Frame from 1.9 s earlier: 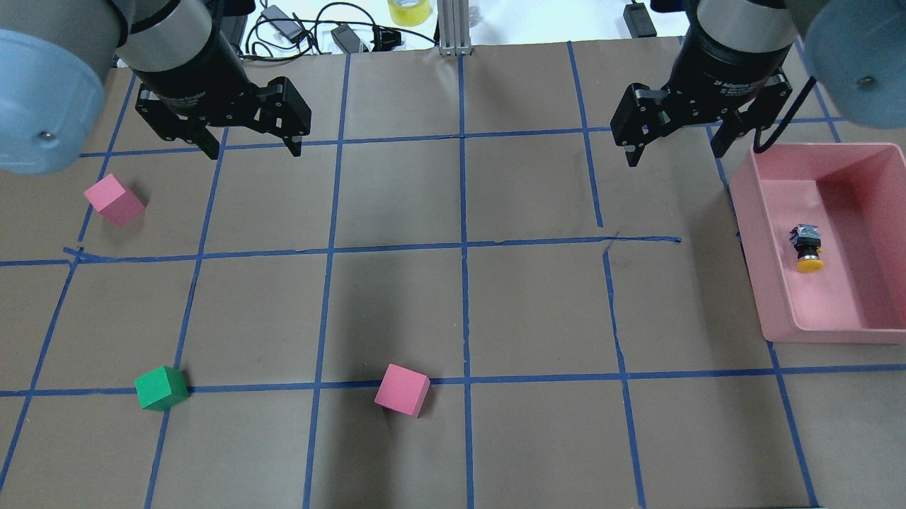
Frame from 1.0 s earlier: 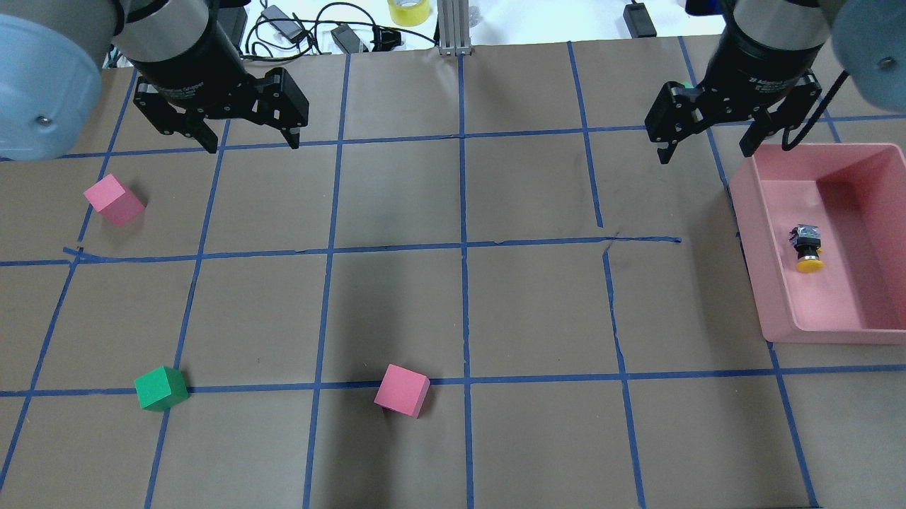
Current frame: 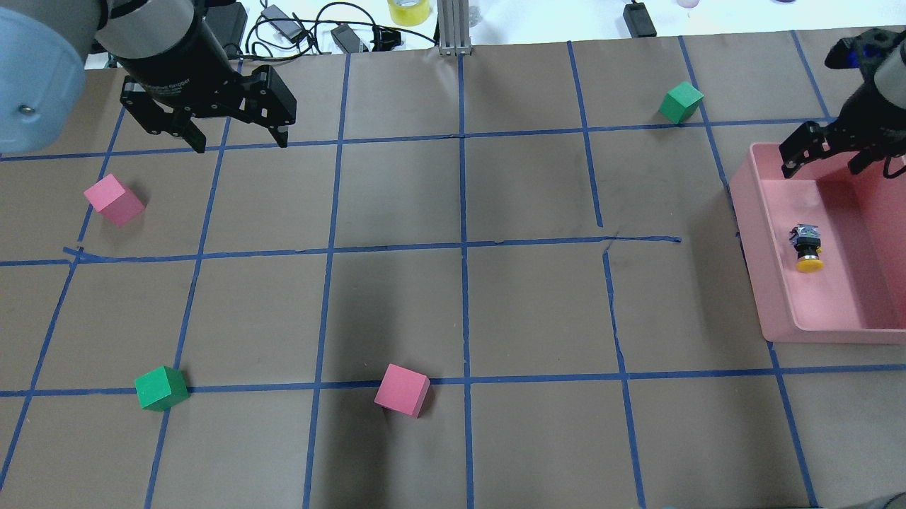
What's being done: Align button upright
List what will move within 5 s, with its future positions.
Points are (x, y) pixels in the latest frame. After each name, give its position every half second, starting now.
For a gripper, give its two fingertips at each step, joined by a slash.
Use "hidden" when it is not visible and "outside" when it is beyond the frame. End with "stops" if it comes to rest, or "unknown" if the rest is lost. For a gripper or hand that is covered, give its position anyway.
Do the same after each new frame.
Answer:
yellow-capped black push button: (807, 247) (807, 247) (807, 247) (807, 247) (807, 247) (807, 247) (807, 247) (810, 246) (829, 225) (843, 196) (764, 163)
robot's right gripper: (789, 173)/(852, 170) (793, 208)/(850, 207) (793, 218)/(849, 216) (793, 223)/(848, 221) (787, 224)/(841, 223) (785, 228)/(838, 227) (785, 236)/(832, 235) (801, 238)/(824, 237) (812, 226)/(836, 224) (834, 184)/(860, 182) (761, 145)/(787, 142)

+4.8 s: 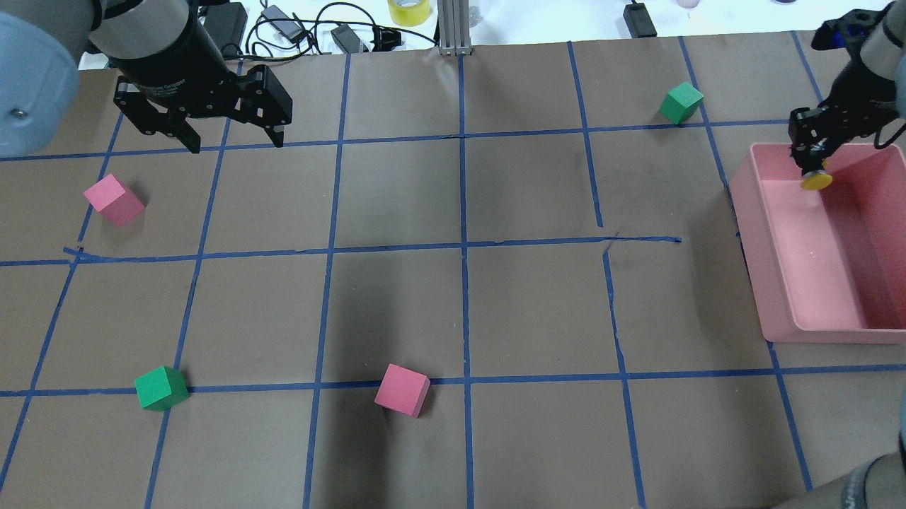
yellow-capped black push button: (813, 164) (664, 160) (550, 197) (463, 232) (455, 242) stops
robot's left gripper: (201, 147)/(277, 140) (200, 147)/(277, 140) (200, 147)/(276, 140) (200, 147)/(276, 140) (200, 147)/(276, 140) (200, 147)/(276, 140) (200, 147)/(276, 140) (200, 147)/(276, 140) (200, 147)/(276, 140) (203, 154)/(278, 147) (221, 187)/(293, 176)
robot's right gripper: (799, 154)/(824, 150) (659, 145)/(684, 144) (506, 191)/(529, 190) (451, 222)/(473, 221) (446, 230)/(467, 228) (448, 237)/(469, 235) (439, 231)/(480, 226) (507, 191)/(563, 187) (635, 143)/(707, 140) (661, 140)/(745, 136) (628, 134)/(709, 129)

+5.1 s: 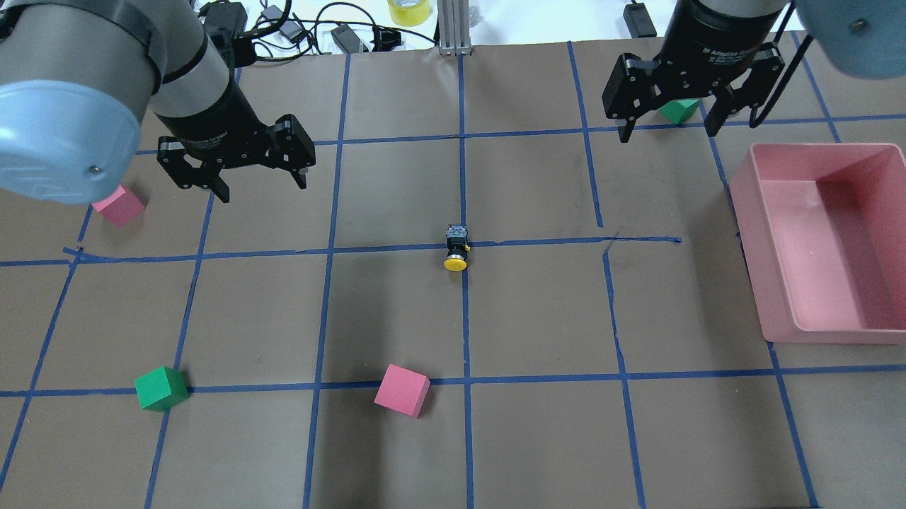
yellow-capped black push button: (456, 247) (456, 247) (456, 247) (456, 247) (456, 247) (456, 247) (456, 247) (459, 244) hidden (454, 216) (455, 205)
robot's left gripper: (229, 195)/(299, 182) (284, 223)/(346, 206) (357, 246)/(413, 229) (400, 249)/(452, 228) (422, 252)/(471, 233) (425, 255)/(474, 247) (431, 259)/(478, 256) (448, 252)/(470, 252) (454, 226)/(476, 227) (448, 226)/(470, 217) (453, 214)/(465, 193)

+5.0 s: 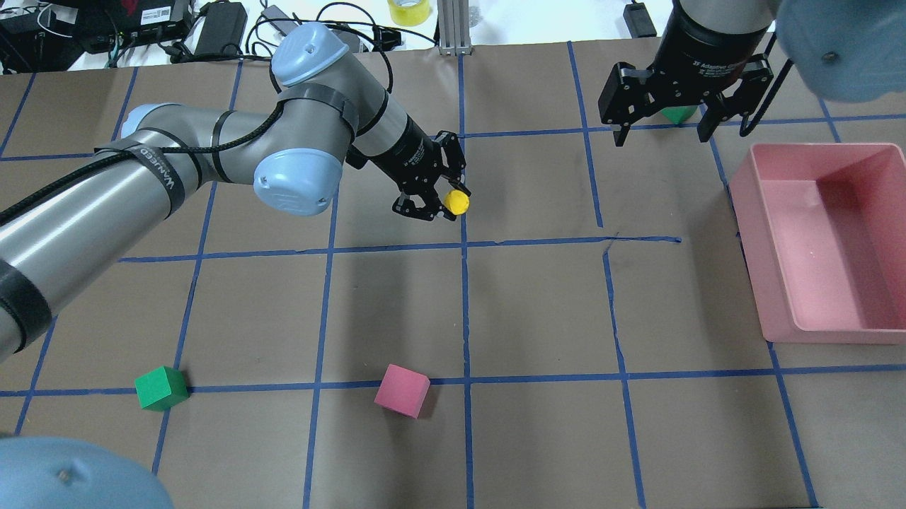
yellow-capped black push button: (454, 205) (467, 201) (468, 222) (467, 230) stops
robot's left gripper: (452, 215)/(465, 194) (469, 207)/(477, 187) (469, 229)/(476, 210) (469, 237)/(476, 218) (463, 241)/(476, 204) (436, 196)/(462, 146) (389, 164)/(437, 120) (273, 167)/(344, 156) (229, 171)/(307, 161) (225, 161)/(303, 159) (224, 143)/(301, 148)

